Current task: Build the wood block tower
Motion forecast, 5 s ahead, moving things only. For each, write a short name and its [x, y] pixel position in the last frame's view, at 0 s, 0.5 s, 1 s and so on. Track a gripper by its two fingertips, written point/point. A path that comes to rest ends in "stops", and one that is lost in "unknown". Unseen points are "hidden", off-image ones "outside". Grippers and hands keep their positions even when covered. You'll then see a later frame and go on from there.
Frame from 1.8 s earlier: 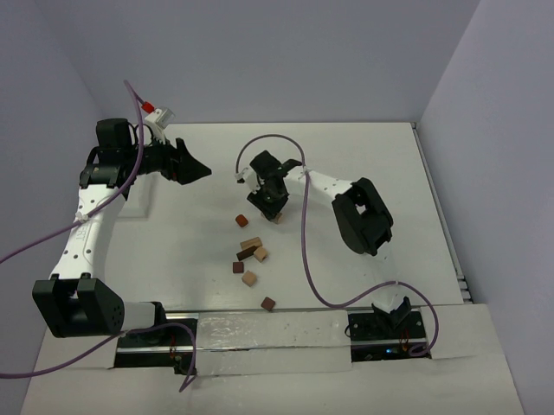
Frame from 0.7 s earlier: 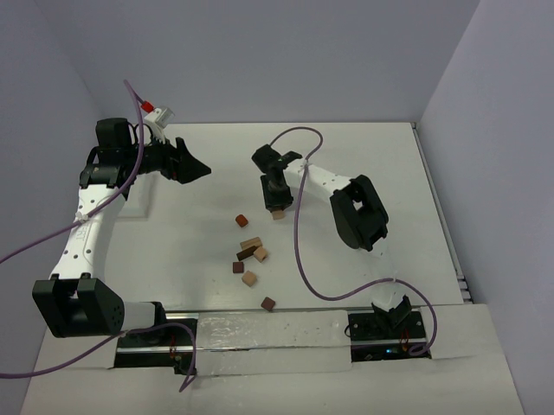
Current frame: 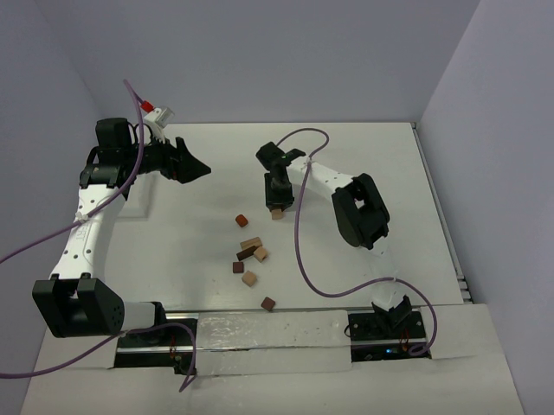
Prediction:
long dark brown block: [247, 253] [247, 253] [247, 253] [247, 253] [247, 253] [247, 253] [247, 253] [246, 253] [245, 252] [242, 230] [244, 205]
robot's left gripper: [194, 160]/[210, 168] [194, 160]/[210, 168] [195, 161]/[211, 168] [194, 160]/[210, 167] [186, 160]/[200, 166] [229, 223]/[239, 231] [239, 241]/[247, 250] [243, 245]/[250, 253] [246, 247]/[248, 250] [240, 222]/[242, 224] [242, 204]/[243, 204]
robot's right gripper: [271, 211]/[281, 211] [270, 212]/[280, 212] [267, 215]/[280, 215] [257, 219]/[284, 217] [263, 206]/[290, 199] [312, 193]/[339, 185] [323, 186]/[351, 180] [327, 182]/[356, 178] [327, 181]/[356, 177] [318, 182]/[344, 171] [273, 195]/[286, 168]

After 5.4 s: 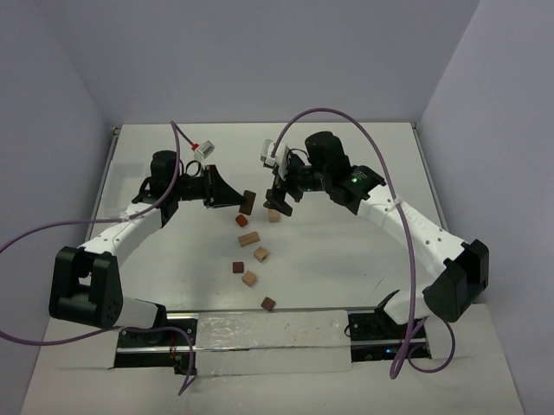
long dark brown block: [248, 202] [248, 199] [248, 201] [248, 201] [248, 201] [248, 201] [267, 193] hidden hidden [274, 200] [273, 203]
robot's left gripper: [245, 200]/[246, 199] [245, 196]/[246, 196] [245, 199]/[246, 198] [245, 198]/[246, 198] [245, 198]/[246, 197] [243, 202]/[248, 194] [211, 182]/[215, 174] [192, 177]/[198, 169] stops
robot's right gripper: [264, 205]/[272, 173] [254, 218]/[258, 186] [249, 217]/[253, 186] [246, 219]/[250, 187] [246, 212]/[249, 189] [247, 211]/[249, 189] [274, 203]/[274, 182] [280, 203]/[278, 185] [278, 207]/[276, 191] [277, 208]/[274, 192] [275, 210]/[272, 194]

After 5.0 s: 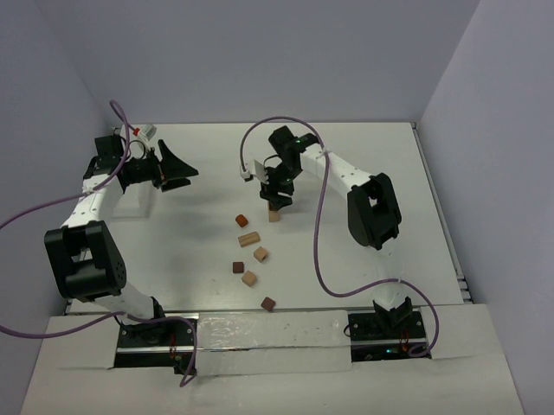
robot's left gripper: [191, 180]/[198, 171] [190, 180]/[197, 171] [190, 179]/[197, 170] [190, 179]/[197, 170] [190, 179]/[197, 170] [190, 179]/[197, 170] [190, 179]/[197, 170] [190, 179]/[197, 170] [179, 177]/[195, 178] [226, 231]/[230, 255] [240, 259]/[239, 279]
robot's right gripper: [275, 210]/[272, 193] [273, 213]/[271, 197] [275, 217]/[272, 201] [275, 217]/[273, 201] [274, 215]/[272, 199] [274, 216]/[272, 201] [274, 217]/[272, 200] [275, 219]/[271, 196] [272, 190]/[274, 160] [306, 215]/[320, 192] [308, 216]/[325, 197]

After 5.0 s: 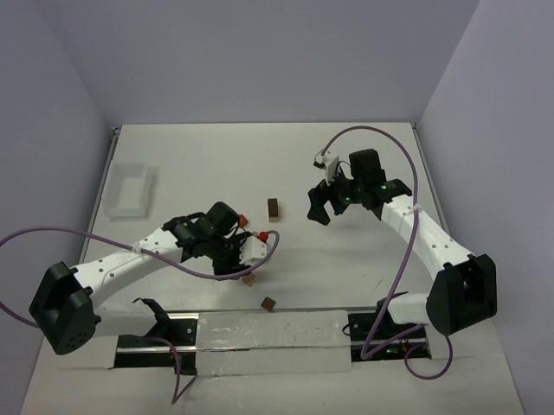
light wood cube: [249, 278] [249, 278] hidden hidden hidden [248, 266] [250, 260] [251, 259] stops
robot's left gripper: [240, 259]/[239, 279] [243, 279]/[242, 286] [245, 272]/[250, 292] [245, 274]/[254, 287] [243, 274]/[252, 285] [244, 263]/[250, 269] [247, 257]/[253, 262] [247, 257]/[254, 263] stops

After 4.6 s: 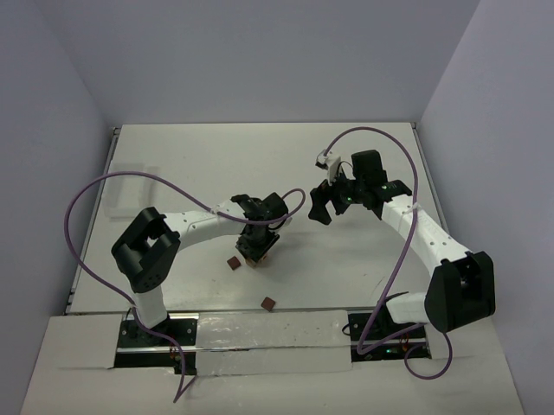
robot's left gripper: [249, 259]/[256, 264] [251, 257]/[258, 262] [250, 257]/[259, 264] [247, 248]/[269, 264] [207, 174]/[233, 177] [180, 189]/[206, 186] [183, 188]/[209, 185] stops
robot's right gripper: [309, 215]/[325, 197] [310, 215]/[326, 197] [310, 215]/[326, 197] [310, 215]/[326, 197] [280, 238]/[297, 218] [252, 259]/[271, 239] [252, 260]/[271, 240] [250, 263]/[268, 242] [249, 265]/[268, 245] [250, 266]/[268, 247] [252, 264]/[265, 250]

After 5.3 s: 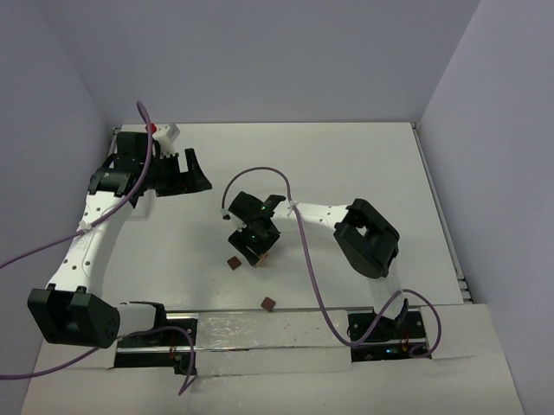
light wood cube: [257, 259] hidden hidden hidden hidden [273, 203] stops
robot's right gripper: [252, 264]/[265, 250] [256, 262]/[266, 245] [267, 243]/[272, 224] [278, 210]/[278, 191] [282, 210]/[278, 191] [277, 207]/[274, 190] [276, 210]/[273, 194] stops

